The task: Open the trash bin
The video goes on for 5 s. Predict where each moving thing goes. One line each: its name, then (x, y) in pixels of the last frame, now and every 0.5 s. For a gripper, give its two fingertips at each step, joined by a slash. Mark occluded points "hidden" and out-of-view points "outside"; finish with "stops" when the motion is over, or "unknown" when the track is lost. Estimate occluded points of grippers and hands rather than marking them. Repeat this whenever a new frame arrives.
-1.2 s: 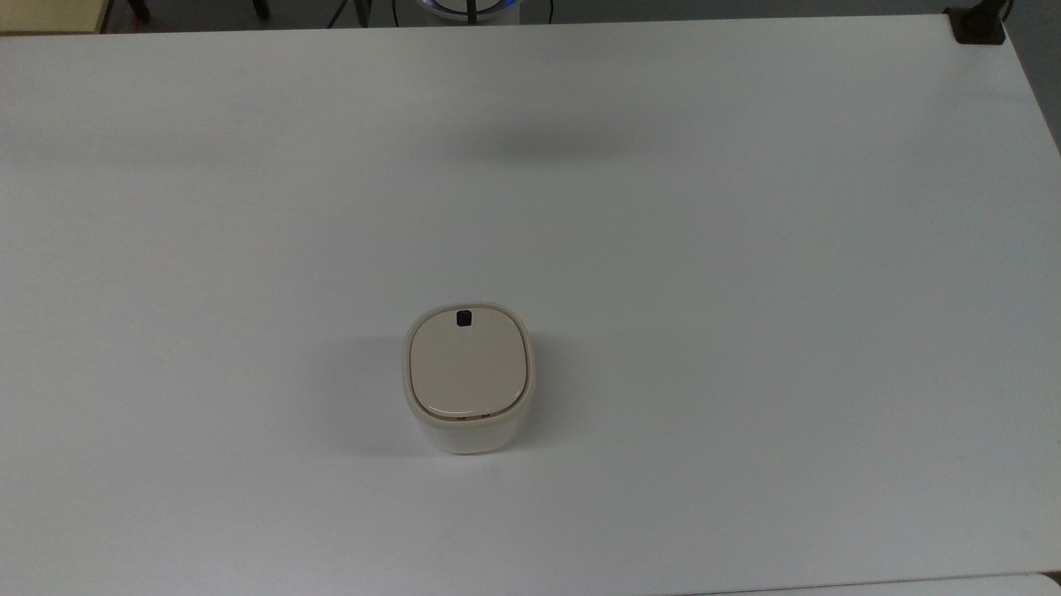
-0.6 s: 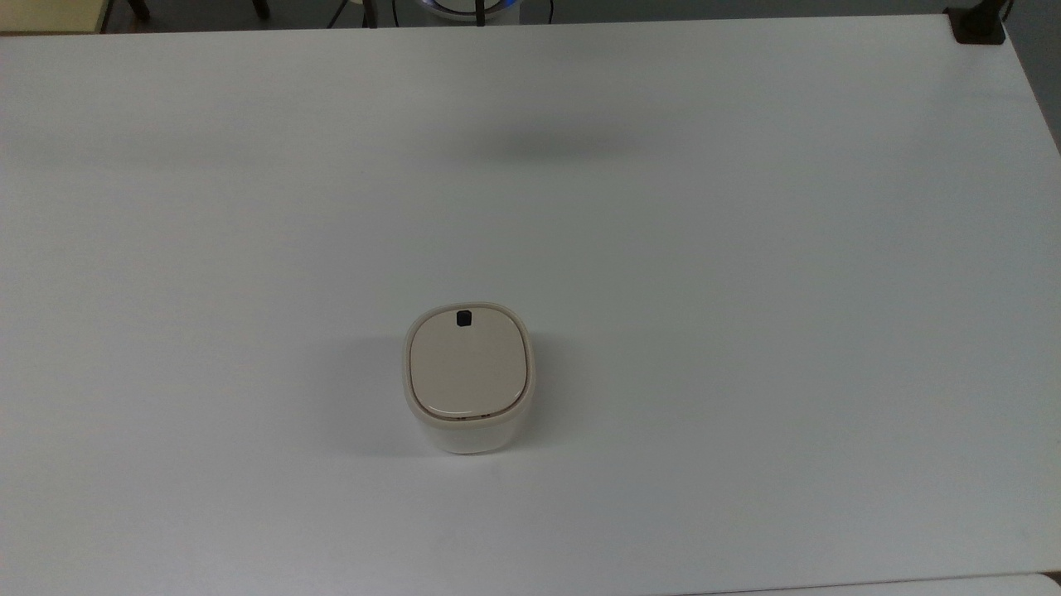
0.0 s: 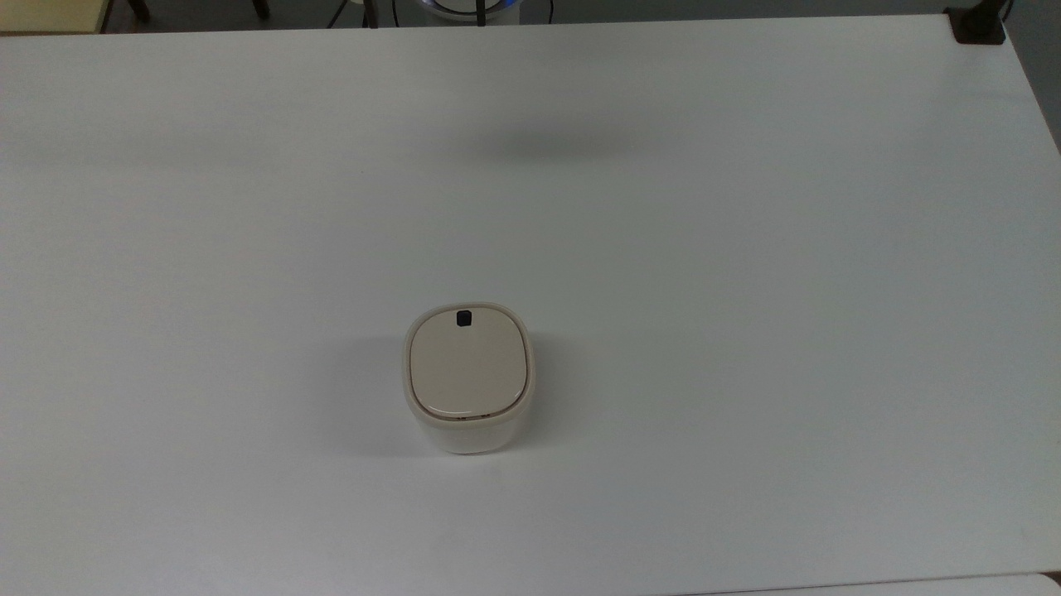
gripper: (379, 24)/(476, 22) (381, 24)/(478, 22) (384, 24)/(481, 22) (391, 60)/(486, 57) (418, 166)/(488, 184) (467, 258)/(468, 259) (459, 328)/(459, 329) (459, 339)/(459, 340) (471, 339)/(472, 340) (449, 318)/(450, 319) (410, 226)/(417, 232)

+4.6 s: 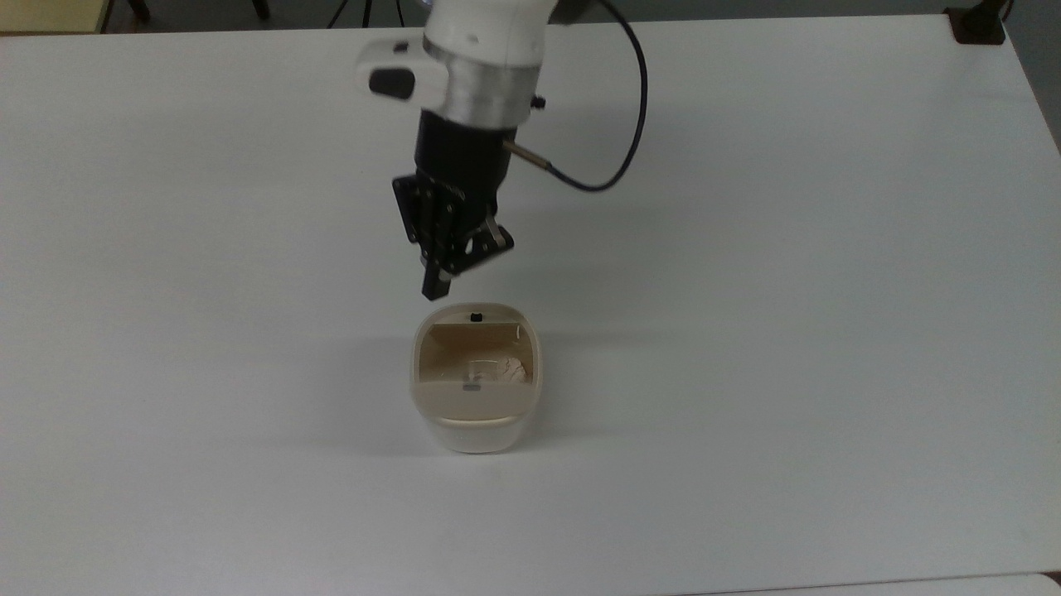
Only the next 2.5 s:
gripper: (435, 298)/(437, 300) (411, 208)/(418, 214) (427, 106)/(438, 112) (382, 19)/(415, 27) (338, 18)/(432, 25) (322, 44)/(416, 51)

